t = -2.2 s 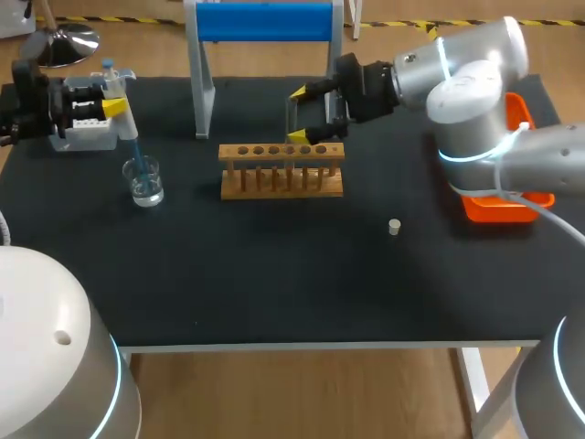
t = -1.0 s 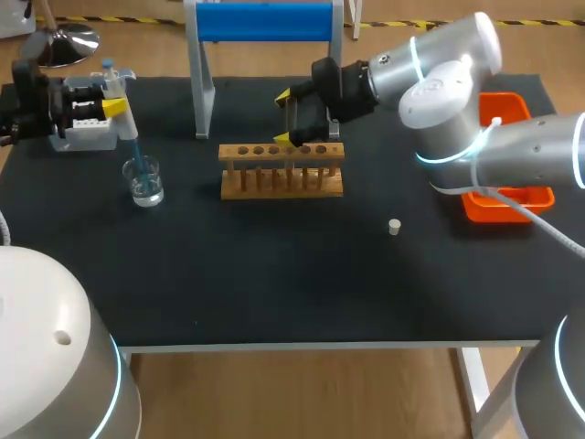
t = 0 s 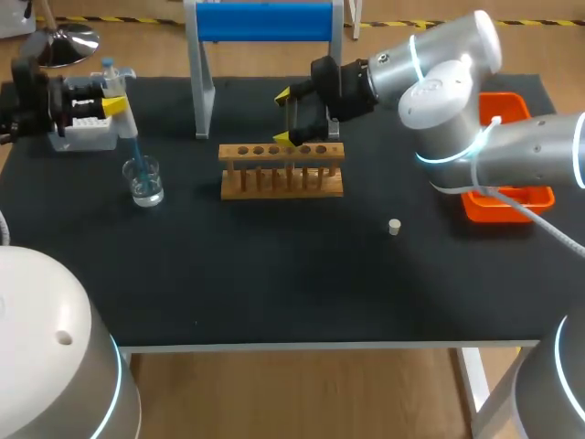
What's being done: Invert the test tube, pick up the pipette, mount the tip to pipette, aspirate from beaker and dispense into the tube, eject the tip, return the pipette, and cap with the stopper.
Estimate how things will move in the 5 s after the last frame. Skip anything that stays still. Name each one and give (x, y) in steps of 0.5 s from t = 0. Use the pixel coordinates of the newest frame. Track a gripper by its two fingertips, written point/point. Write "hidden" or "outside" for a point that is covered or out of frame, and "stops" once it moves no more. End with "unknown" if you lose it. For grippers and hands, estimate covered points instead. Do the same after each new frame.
white and blue pipette with tip: (122, 113) (120, 84) (154, 35) (213, 27) (259, 22) (275, 20) (275, 20) (277, 20) (281, 19) (285, 19) (288, 20)
robot's left gripper: (124, 91)/(126, 99) (123, 59)/(124, 68) (160, 4)/(161, 12) outside outside outside outside outside outside outside outside

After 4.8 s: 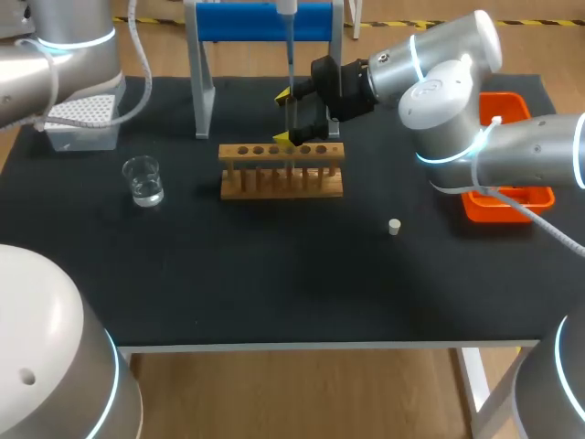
white and blue pipette with tip: (288, 18) (286, 22) (284, 24) (283, 24) (285, 24) (289, 24) (288, 26) (285, 28) (284, 30) (285, 32) (285, 35)
robot's left gripper: outside outside outside outside outside outside outside outside outside outside outside/(292, 3)

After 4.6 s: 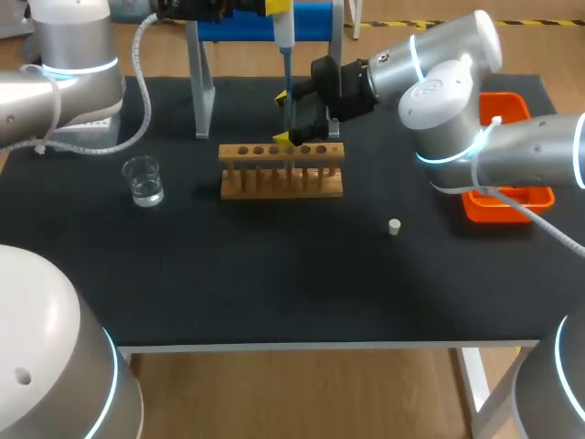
white and blue pipette with tip: (285, 33) (285, 35) (284, 38) (284, 41) (285, 42) stops
robot's left gripper: outside outside/(292, 5) (292, 2)/(291, 10) (293, 7)/(292, 15) (293, 9)/(292, 16) (294, 10)/(293, 17) (294, 11)/(293, 18) stops

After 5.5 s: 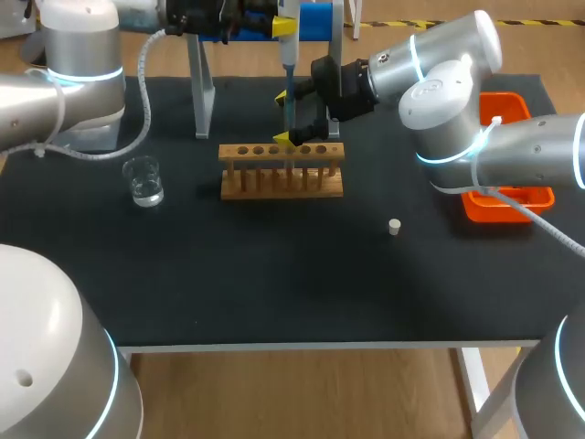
robot's right gripper: (273, 140)/(274, 106) (282, 133)/(285, 99) (312, 122)/(315, 90) (329, 100)/(332, 69) (350, 58)/(355, 25) (343, 29)/outside outside outside outside outside outside

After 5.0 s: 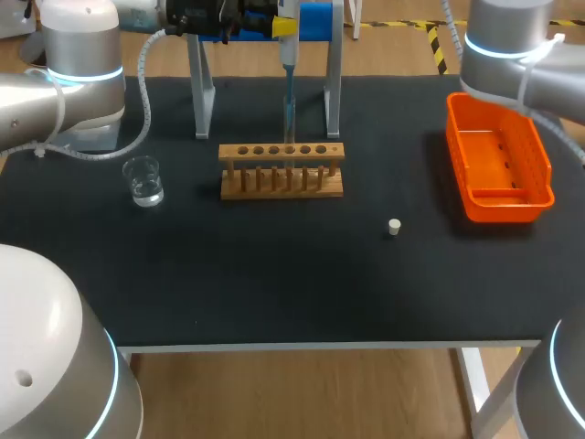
robot's right gripper: outside outside outside outside outside outside outside (355, 33)/outside (354, 101)/(350, 64) (315, 121)/(310, 87) (294, 129)/(291, 98)

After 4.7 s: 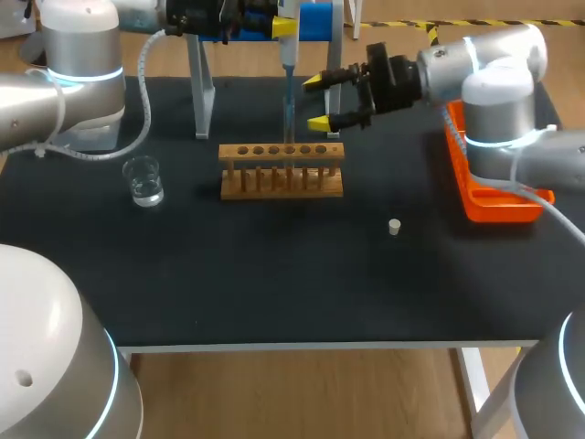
white and blue pipette with tip: (289, 45) (289, 45) (289, 45) (289, 45) (289, 44) (290, 41) (291, 38) (292, 34) (292, 30) (291, 27) (290, 23)
robot's left gripper: (299, 13)/(298, 22) (299, 13)/(298, 22) (299, 13)/(298, 22) (299, 13)/(298, 22) (299, 13)/(298, 22) (300, 12)/(298, 20) (302, 4)/(301, 13) outside/(302, 6) outside outside outside
robot's right gripper: (305, 123)/(301, 91) (285, 132)/(283, 101) (274, 135)/(275, 104) (269, 144)/(273, 112) stops

